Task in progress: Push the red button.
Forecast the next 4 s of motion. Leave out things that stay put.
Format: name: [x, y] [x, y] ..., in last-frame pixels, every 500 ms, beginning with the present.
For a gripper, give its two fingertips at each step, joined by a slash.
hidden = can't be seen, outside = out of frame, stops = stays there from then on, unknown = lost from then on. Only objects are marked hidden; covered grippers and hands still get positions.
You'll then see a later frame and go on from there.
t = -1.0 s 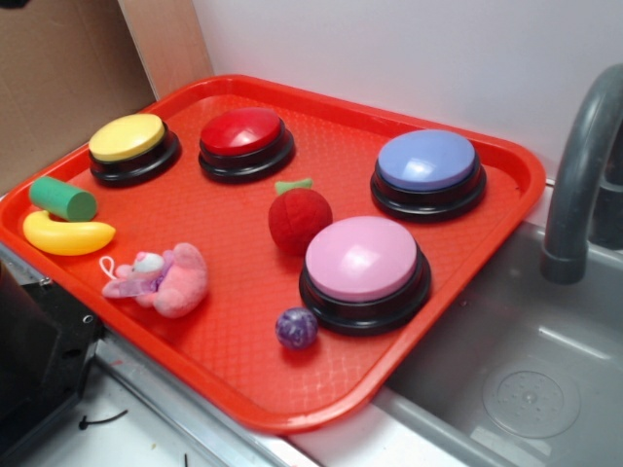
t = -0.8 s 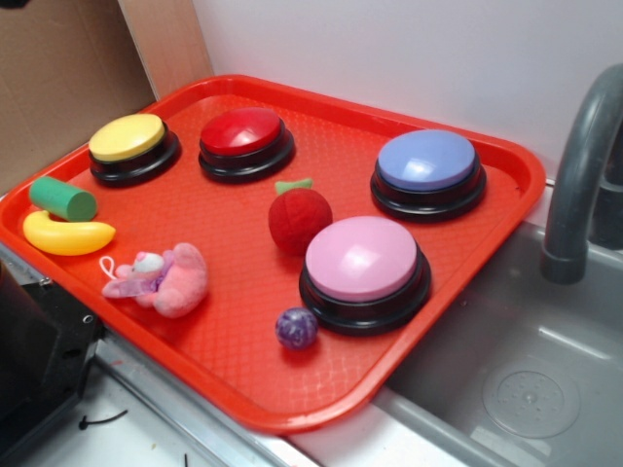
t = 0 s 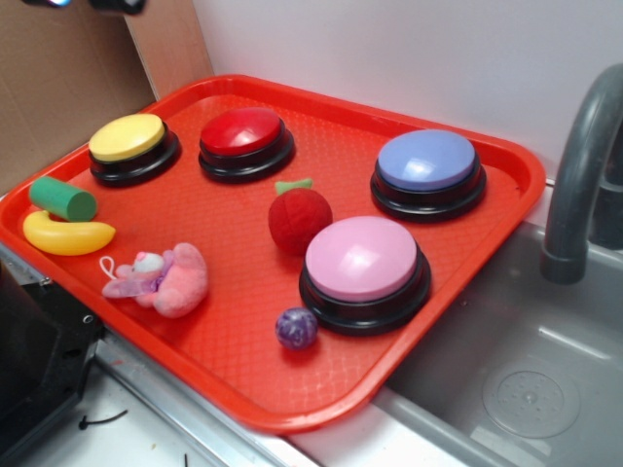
robot's right gripper: [70, 7]/[133, 12] [143, 82]/[200, 88] [174, 114]/[227, 126] [209, 122]/[261, 136] [220, 117]/[270, 135] [192, 92]/[245, 108] [174, 76]/[231, 94] [164, 61]/[223, 79] [151, 37]/[213, 56]

